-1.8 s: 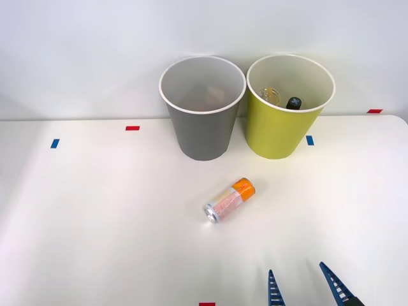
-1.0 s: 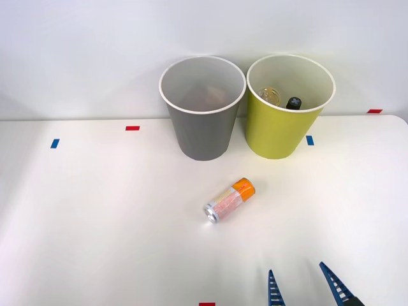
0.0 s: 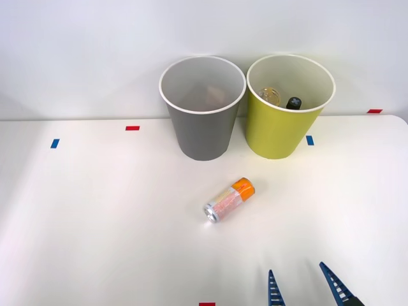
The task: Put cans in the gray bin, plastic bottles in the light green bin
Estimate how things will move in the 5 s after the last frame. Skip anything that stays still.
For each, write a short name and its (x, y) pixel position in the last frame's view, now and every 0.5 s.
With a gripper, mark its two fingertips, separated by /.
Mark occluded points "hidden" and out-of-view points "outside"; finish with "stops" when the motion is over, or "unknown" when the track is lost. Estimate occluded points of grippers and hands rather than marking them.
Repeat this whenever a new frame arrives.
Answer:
robot's right gripper: (273, 273)/(320, 266) (273, 273)/(320, 266) (273, 276)/(320, 269) (271, 271)/(318, 267) (269, 241)/(311, 248) (253, 199)/(280, 228) (241, 183)/(262, 220) (230, 178)/(253, 212) (221, 176)/(242, 209) (224, 177)/(243, 211) (228, 180)/(246, 208)

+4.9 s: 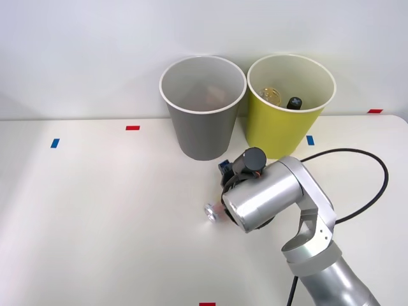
orange and white drink can: (229, 200) (229, 191) (229, 183) (229, 173) (227, 149) (213, 106) (206, 60) (204, 44) (201, 44) (201, 82) (201, 120)
robot's right gripper: (227, 179)/(246, 210) (236, 193)/(241, 200) (235, 189)/(237, 190) (232, 163)/(234, 163) (230, 137)/(231, 136) (203, 84)/(204, 84) (195, 39)/(197, 39) (200, 27)/(202, 26) (197, 29)/(200, 29) (177, 32)/(214, 28) (171, 31)/(216, 26)

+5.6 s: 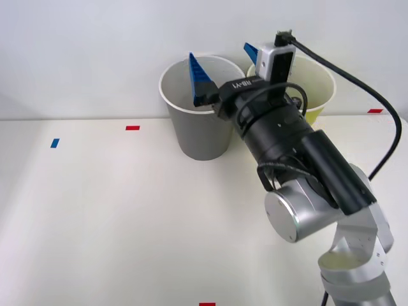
robot's right gripper: (194, 56)/(245, 47) (253, 129)/(301, 123) (292, 172)/(339, 172) (308, 204)/(355, 207) (301, 198)/(347, 200) (286, 222)/(332, 222) (281, 246)/(328, 242) (276, 269)/(325, 265) (276, 275)/(324, 272) stops

